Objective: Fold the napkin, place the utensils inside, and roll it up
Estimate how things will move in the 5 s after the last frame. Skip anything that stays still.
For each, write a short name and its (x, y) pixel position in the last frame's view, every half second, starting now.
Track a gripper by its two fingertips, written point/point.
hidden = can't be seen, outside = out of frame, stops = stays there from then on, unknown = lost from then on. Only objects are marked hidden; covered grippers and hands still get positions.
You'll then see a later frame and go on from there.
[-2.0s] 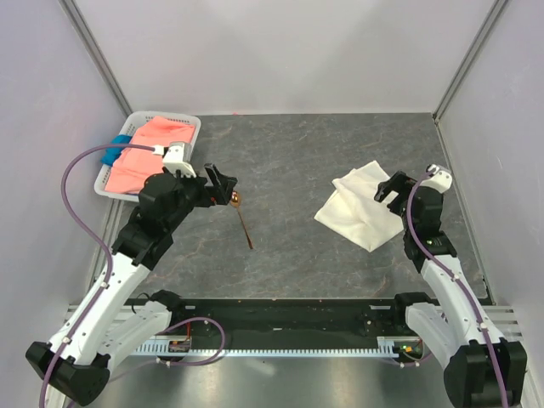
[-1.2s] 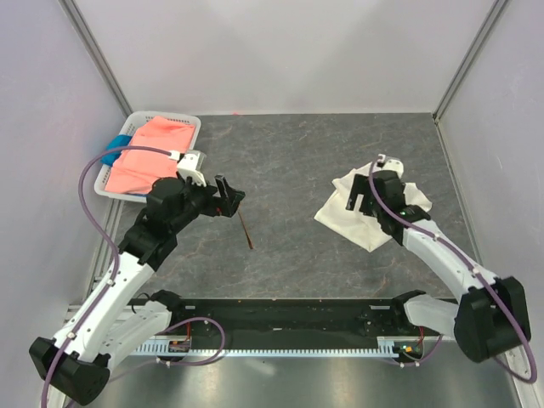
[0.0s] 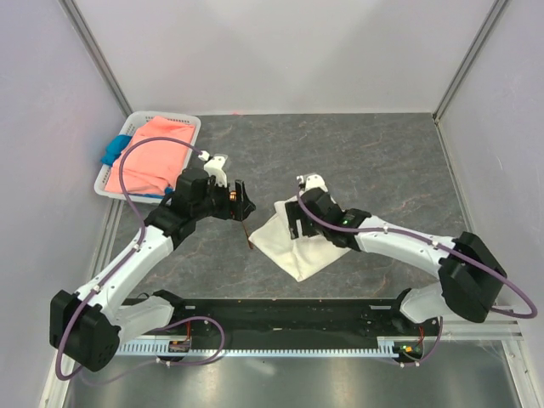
white cloth napkin: (308, 231) (308, 231) (308, 231) (308, 231) (309, 225) (311, 197) (310, 190) (308, 192) (306, 197) stops
robot's left gripper: (233, 202)/(254, 206) (235, 203)/(256, 208) (237, 204)/(258, 210) (239, 205)/(260, 211) (241, 206)/(262, 212) (241, 206)/(262, 212) (238, 202)/(259, 208) (254, 216)/(272, 220) (251, 235)/(268, 235) (273, 254)/(290, 255) (292, 252)/(307, 254)
robot's right gripper: (291, 226)/(314, 219) (326, 202)/(348, 201) (316, 189)/(333, 187) (317, 188)/(330, 186) (320, 185)/(324, 185) (319, 161)/(319, 161) (336, 109)/(336, 109) (326, 214)/(326, 214) (277, 242)/(293, 234) (313, 207)/(340, 204) (319, 210)/(345, 208)

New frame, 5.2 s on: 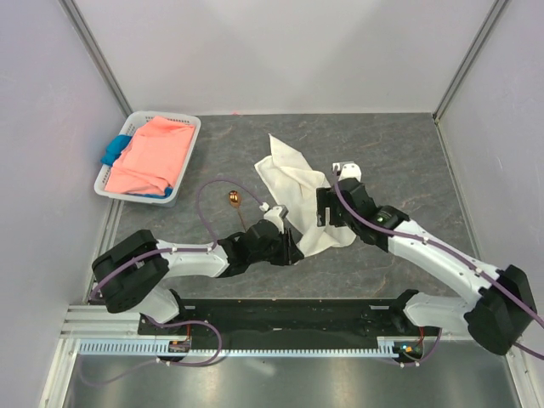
white cloth napkin: (305, 198) (305, 198) (305, 198) (306, 197) (314, 186) (322, 193) (320, 205) (322, 173) (331, 156) (325, 186) (323, 200)
robot's left gripper: (298, 255)/(304, 255) (302, 254)/(302, 254) (302, 253)/(302, 253) (300, 252)/(300, 252) (253, 196)/(253, 196) (203, 161)/(203, 161) (250, 141)/(250, 141) (239, 123)/(239, 123) (234, 115)/(234, 115) (259, 108)/(263, 106) (260, 127)/(275, 116)
robot's right gripper: (319, 212)/(343, 209) (311, 205)/(328, 200) (313, 205)/(324, 201) (325, 203)/(325, 203) (367, 160)/(367, 160) (465, 124)/(465, 124) (409, 122)/(409, 122) (446, 120)/(446, 120) (491, 102)/(491, 102) (412, 111)/(412, 111) (381, 131)/(405, 138)

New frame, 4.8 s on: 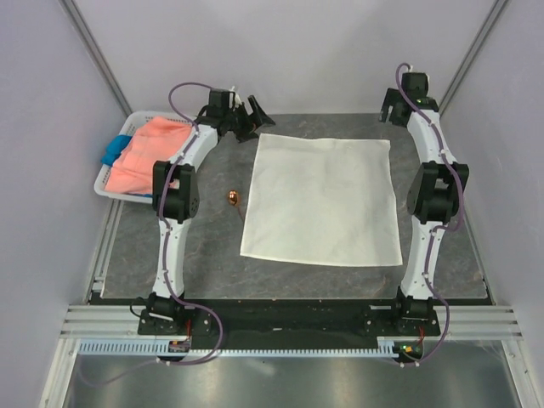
white cloth napkin: (322, 201) (324, 198) (324, 198) (331, 198) (339, 199) (339, 199) (339, 199) (339, 199) (339, 199) (336, 202) (335, 204)
robot's left gripper: (260, 135)/(275, 124) (251, 117)/(269, 107) (231, 156)/(252, 151) (223, 176)/(245, 173) (219, 173)/(242, 170) (196, 171)/(222, 168) stops
robot's right gripper: (387, 118)/(411, 124) (343, 154)/(369, 157) (328, 199)/(352, 201) (340, 199)/(364, 204) (328, 201)/(352, 201) (260, 241)/(271, 232) (260, 252)/(267, 245) (260, 256)/(266, 250) (260, 256)/(265, 252) (260, 257)/(260, 257) (263, 250)/(263, 250)

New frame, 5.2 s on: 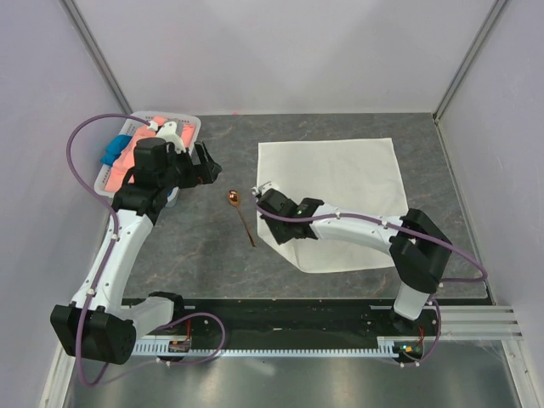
white cloth napkin: (334, 205) (342, 197) (349, 190) (357, 181) (361, 177) (361, 175) (361, 174) stops
robot's right gripper: (280, 234)/(280, 234) (322, 193)/(322, 193) (350, 166)/(350, 166) (364, 147)/(364, 147) (374, 142)/(374, 142) (380, 127)/(380, 127) (386, 132)/(386, 132) (390, 130)/(390, 130) (400, 124)/(400, 124) stops

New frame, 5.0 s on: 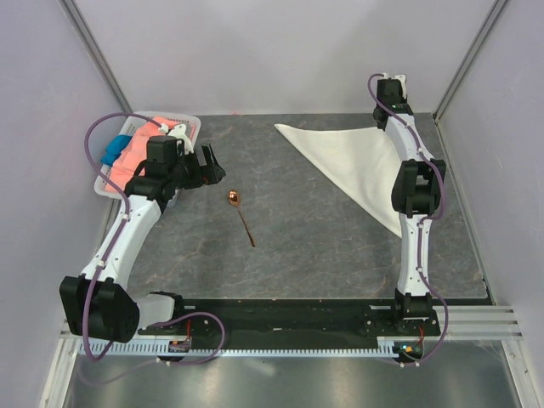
white cloth napkin: (365, 172) (365, 172) (365, 172) (366, 173) (366, 173) (361, 175) (337, 188) (313, 200) (300, 207) stops
robot's right gripper: (404, 123)/(404, 123) (404, 125)/(404, 125) (405, 123)/(405, 123) (398, 129)/(404, 129) (376, 135)/(400, 132) (328, 169)/(350, 167) (319, 180)/(341, 178) (269, 204)/(291, 201) (276, 187)/(298, 183) (330, 155)/(347, 153) (332, 161)/(345, 159)

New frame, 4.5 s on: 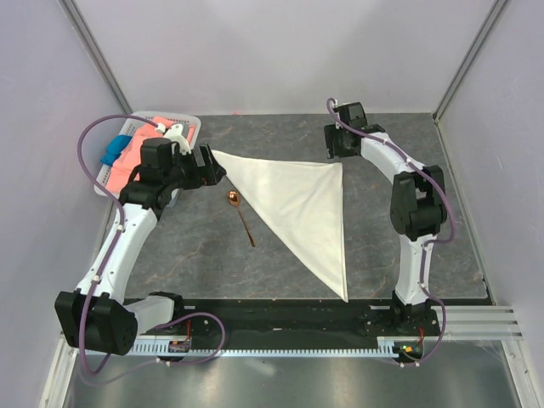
white cloth napkin: (300, 207) (300, 207) (300, 207) (300, 207) (301, 205) (302, 203) (302, 202) (303, 201) (305, 200) (311, 199) (316, 197)
robot's left gripper: (199, 175)/(224, 171) (200, 176)/(225, 172) (200, 176)/(225, 172) (200, 176)/(225, 172) (200, 176)/(225, 172) (200, 176)/(225, 172) (202, 176)/(226, 173) (211, 179)/(234, 176) (227, 187)/(249, 187) (212, 197)/(237, 197) (194, 196)/(221, 195)
robot's right gripper: (330, 155)/(347, 153) (332, 161)/(345, 159) (331, 164)/(341, 162) (334, 166)/(334, 166) (333, 159)/(333, 159) (333, 156)/(333, 156) (325, 152)/(346, 146) (312, 211)/(334, 210) (316, 211)/(338, 212) (327, 204)/(351, 203) (256, 215)/(276, 206)

